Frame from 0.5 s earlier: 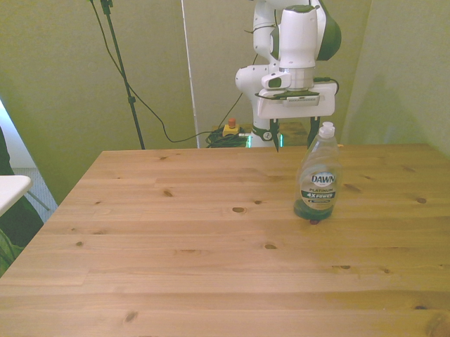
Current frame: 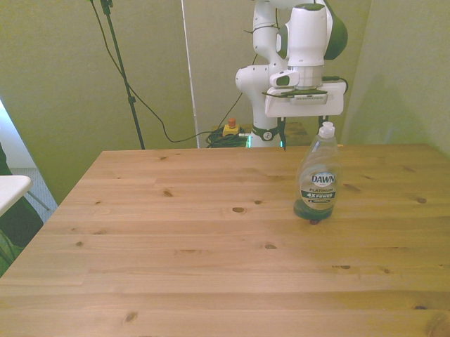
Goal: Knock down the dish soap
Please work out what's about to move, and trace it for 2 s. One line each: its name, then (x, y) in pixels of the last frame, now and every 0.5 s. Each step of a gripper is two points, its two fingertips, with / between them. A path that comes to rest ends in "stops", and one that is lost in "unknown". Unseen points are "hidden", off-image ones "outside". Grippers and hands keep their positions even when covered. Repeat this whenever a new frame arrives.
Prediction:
clear Dawn dish soap bottle: (318, 178) (318, 178) (320, 184) (323, 192) (324, 196)
robot gripper: (285, 151)/(319, 149) (299, 147)/(323, 146) (307, 158)/(322, 157) (313, 171)/(321, 171) (317, 180)/(320, 180)

